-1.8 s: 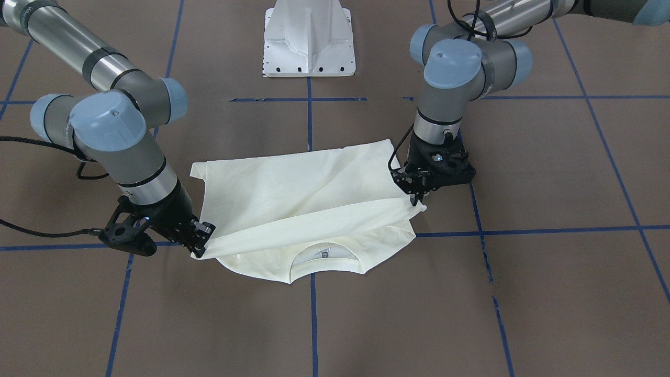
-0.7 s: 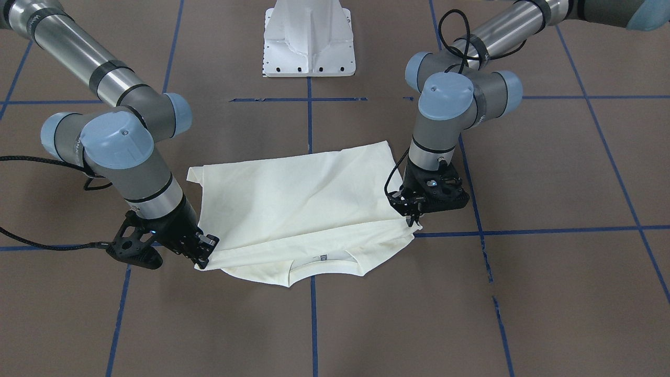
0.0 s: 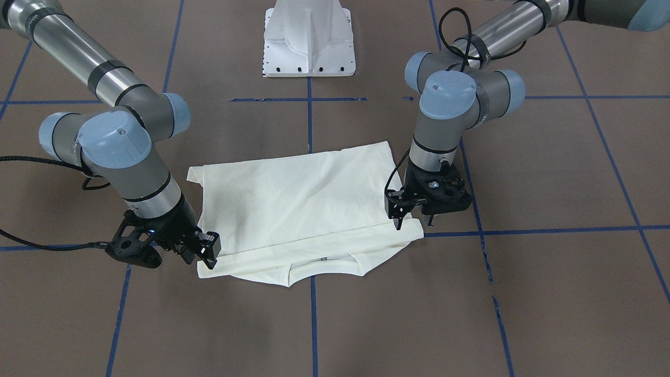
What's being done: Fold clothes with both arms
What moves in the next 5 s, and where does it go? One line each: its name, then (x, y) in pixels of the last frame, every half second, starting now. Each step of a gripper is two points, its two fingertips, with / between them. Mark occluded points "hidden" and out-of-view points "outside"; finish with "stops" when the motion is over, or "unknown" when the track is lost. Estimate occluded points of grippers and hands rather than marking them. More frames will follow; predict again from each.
white T-shirt: (304, 213) (304, 213) (304, 213) (304, 213) (304, 213) (304, 213) (293, 202) (258, 168) (248, 152) (244, 146) (244, 146)
robot's left gripper: (424, 224)/(398, 227) (431, 217)/(392, 221) (429, 211)/(389, 214) (428, 210)/(388, 214) (428, 211)/(388, 214) (428, 211)/(388, 214) (427, 211)/(387, 214) (429, 211)/(389, 214) (427, 210)/(387, 212) (387, 175)/(353, 180) (362, 132)/(335, 140)
robot's right gripper: (211, 266)/(196, 262) (217, 221)/(181, 215) (219, 186)/(186, 180) (221, 178)/(190, 169) (217, 177)/(187, 166) (213, 174)/(201, 170) (208, 163)/(207, 163) (191, 96)/(190, 95) (189, 68)/(187, 68) (209, 81)/(187, 75) (217, 95)/(187, 89)

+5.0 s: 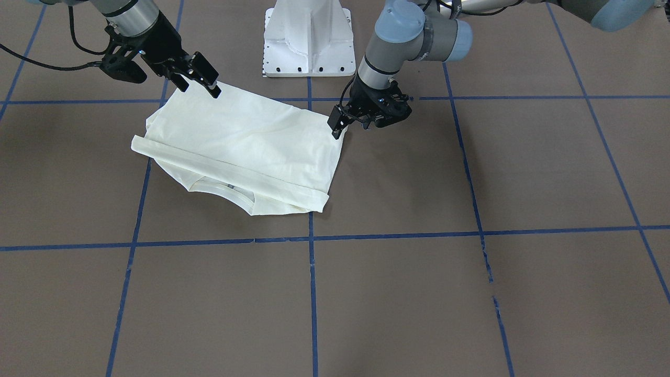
white T-shirt: (244, 146) (244, 146) (244, 146) (244, 146) (245, 149) (258, 167) (278, 191) (299, 215) (306, 223) stops
robot's left gripper: (362, 130)/(335, 139) (351, 117)/(329, 124) (350, 124)/(333, 130) (347, 129)/(339, 132) (345, 135)/(345, 135) (378, 193)/(377, 193) (383, 271)/(383, 271) (354, 309)/(353, 309) (374, 322)/(351, 324) (412, 304)/(369, 304) (424, 250)/(380, 245)
robot's right gripper: (217, 95)/(187, 90) (224, 107)/(194, 101) (224, 109)/(194, 103) (223, 110)/(193, 103) (223, 110)/(193, 104) (222, 111)/(192, 104) (222, 111)/(192, 105) (220, 117)/(190, 110) (217, 129)/(188, 120) (239, 138)/(204, 130) (271, 122)/(236, 119)

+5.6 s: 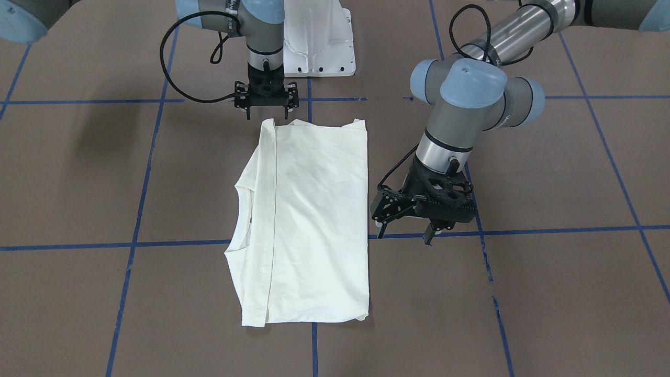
robot's left gripper: (423, 241)/(380, 235) (419, 239)/(377, 233) (418, 239)/(375, 232) (416, 237)/(374, 231) (415, 237)/(373, 231) (413, 236)/(371, 230) (404, 231)/(362, 224) (401, 228)/(359, 221) stops
robot's right gripper: (288, 123)/(256, 124) (282, 123)/(250, 123) (281, 124)/(248, 125) (278, 129)/(245, 130) (273, 132)/(240, 132) (266, 135)/(233, 134) (249, 139)/(214, 139) (238, 144)/(202, 143) (254, 153)/(216, 154) (270, 173)/(235, 174) (268, 171)/(233, 172)

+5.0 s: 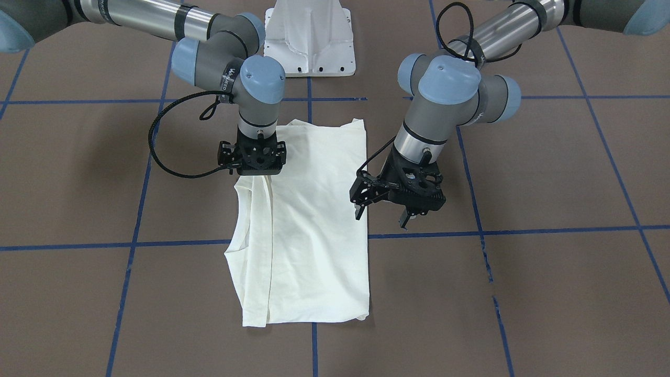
robot's left gripper: (399, 226)/(358, 218) (398, 225)/(358, 218) (397, 225)/(356, 218) (396, 224)/(355, 217) (392, 218)/(352, 209) (386, 210)/(345, 198) (386, 210)/(345, 198) (387, 210)/(345, 198) (386, 209)/(345, 198) (379, 200)/(339, 191) (373, 168)/(340, 169)
robot's right gripper: (268, 171)/(233, 172) (261, 174)/(226, 174) (241, 180)/(204, 178) (230, 183)/(191, 181) (240, 189)/(200, 189) (244, 227)/(203, 227) (250, 241)/(210, 242) (240, 254)/(200, 255) (219, 273)/(176, 274) (233, 255)/(189, 257) (220, 186)/(176, 186)

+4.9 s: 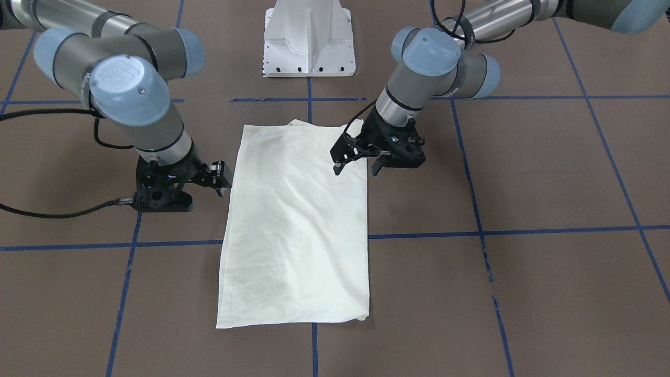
robot's left gripper: (370, 175)/(336, 174) (379, 142)/(352, 149) (368, 117)/(343, 129) (368, 119)/(344, 130) (368, 121)/(347, 131) (365, 124)/(350, 132) (359, 130)/(356, 131) (357, 124)/(357, 125) (350, 109)/(349, 109) stops
robot's right gripper: (222, 200)/(178, 200) (228, 155)/(187, 151) (237, 146)/(198, 142) (238, 146)/(199, 142) (237, 147)/(198, 142) (237, 146)/(198, 142) (236, 147)/(197, 142) (239, 145)/(201, 139) (264, 134)/(230, 125) (277, 128)/(248, 116) (277, 134)/(251, 118)

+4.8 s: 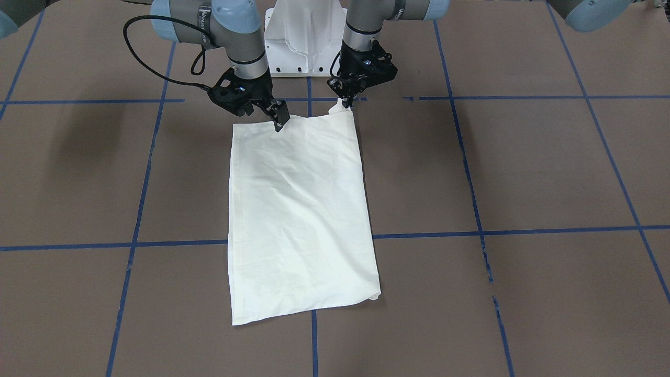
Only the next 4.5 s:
white T-shirt: (299, 216) (299, 216) (299, 216) (299, 216) (299, 216) (299, 216) (298, 215) (298, 214) (298, 207) (297, 185)
robot's left gripper: (346, 107)/(346, 108) (345, 107)/(345, 107) (346, 107)/(345, 108) (345, 107)/(344, 108) (343, 107)/(343, 107) (344, 108)/(343, 108) (343, 108)/(343, 108) (342, 107)/(341, 107) (341, 98)/(340, 98) (343, 68)/(342, 68)
robot's right gripper: (278, 130)/(251, 115) (278, 134)/(252, 119) (280, 131)/(255, 116) (283, 131)/(257, 116) (280, 134)/(255, 119) (277, 134)/(258, 122) (273, 134)/(263, 128) (272, 132)/(271, 131) (276, 119)/(275, 118) (286, 74)/(285, 74)

